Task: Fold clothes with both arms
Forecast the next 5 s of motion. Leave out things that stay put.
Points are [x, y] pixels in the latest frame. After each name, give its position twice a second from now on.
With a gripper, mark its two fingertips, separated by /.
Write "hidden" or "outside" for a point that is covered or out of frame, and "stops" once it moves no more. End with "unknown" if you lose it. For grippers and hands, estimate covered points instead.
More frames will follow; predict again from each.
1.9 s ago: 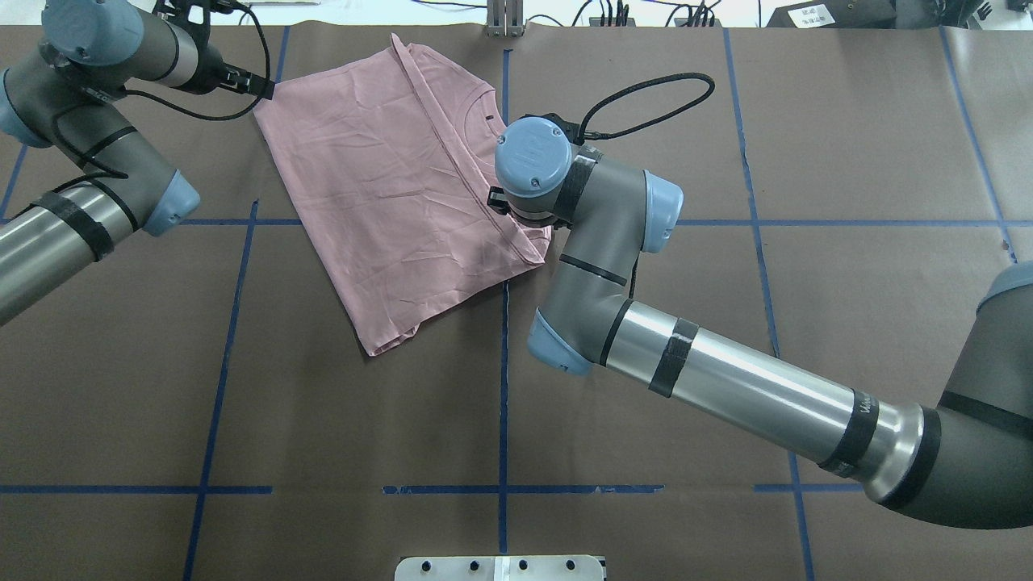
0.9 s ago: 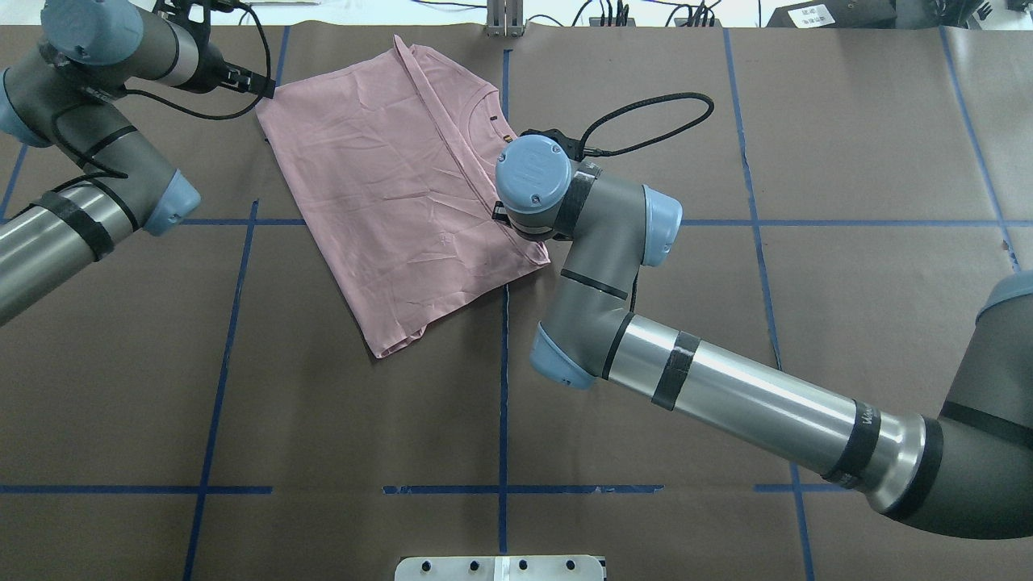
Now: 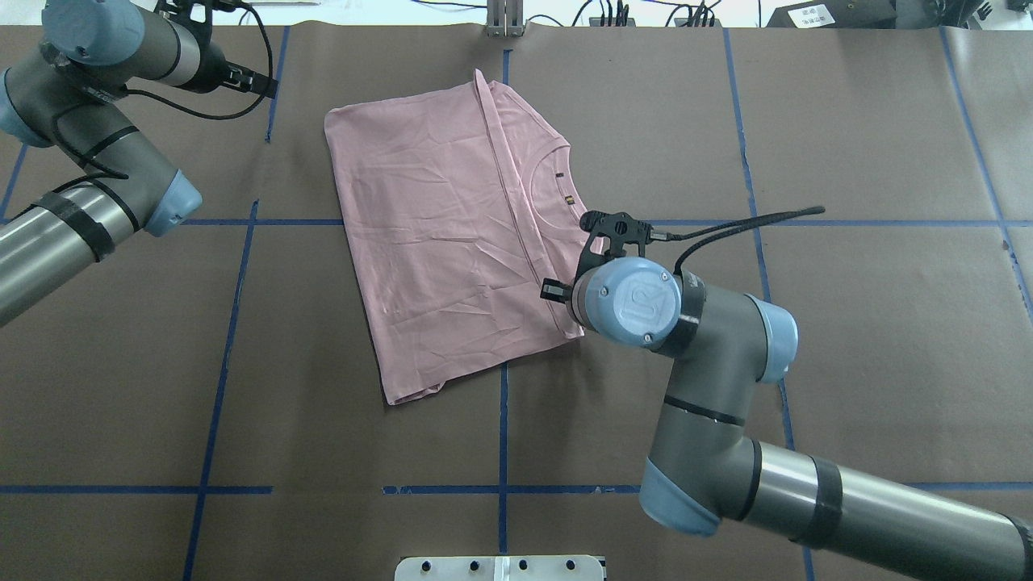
pink T-shirt: [462, 239] [490, 279] [492, 295] stops
robot's left gripper: [223, 76]/[274, 93] [225, 76]/[276, 92] [237, 75]/[289, 90] [274, 154]/[325, 160] [311, 301]/[362, 301] [336, 411]/[388, 406] [364, 432]/[387, 430] [369, 433]/[393, 431] [374, 433]/[392, 431] [384, 432]/[385, 432] [386, 432]/[387, 432]
robot's right gripper: [577, 300]/[579, 301] [584, 378]/[587, 379] [570, 402]/[592, 406] [550, 395]/[611, 402] [551, 383]/[614, 391] [551, 380]/[614, 388] [551, 380]/[613, 388] [550, 380]/[613, 388] [550, 379]/[613, 388] [552, 381]/[611, 393] [565, 398]/[607, 409]

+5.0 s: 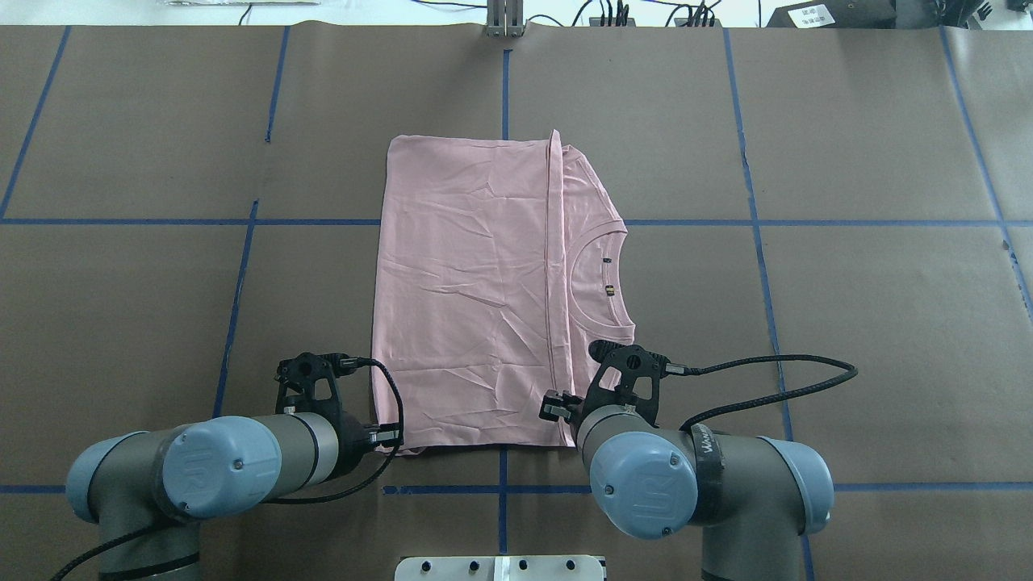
pink T-shirt: [492, 295] [492, 295] [492, 295] [492, 295] [492, 295] [492, 295] [492, 295] [492, 295] [492, 295] [493, 295] [491, 316]
robot's right gripper: [565, 398]/[607, 409] [564, 405]/[604, 415] [564, 413]/[599, 422] [572, 418]/[582, 421] [575, 420]/[575, 420] [567, 419]/[594, 426] [565, 425]/[598, 433] [568, 426]/[599, 433] [567, 423]/[597, 431] [576, 426]/[579, 427] [574, 421]/[576, 421]

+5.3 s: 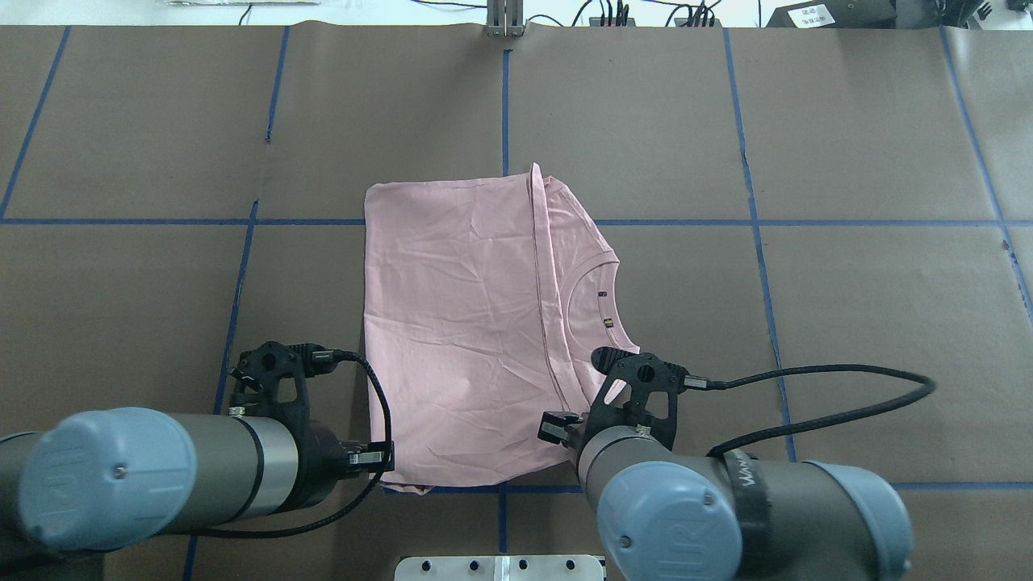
robot's left gripper: [381, 453]/[382, 453] [370, 463]/[371, 463] [359, 343]/[360, 343] [354, 285]/[355, 285] [312, 222]/[349, 225] [253, 158]/[315, 173] [65, 42]/[131, 80] outside outside outside outside
robot's right gripper: [585, 423]/[587, 424] [603, 429]/[606, 430] [574, 315]/[576, 315] [546, 239]/[549, 240] [531, 176]/[567, 181] [553, 127]/[614, 129] [755, 77]/[817, 66] [1030, 111]/outside outside outside outside

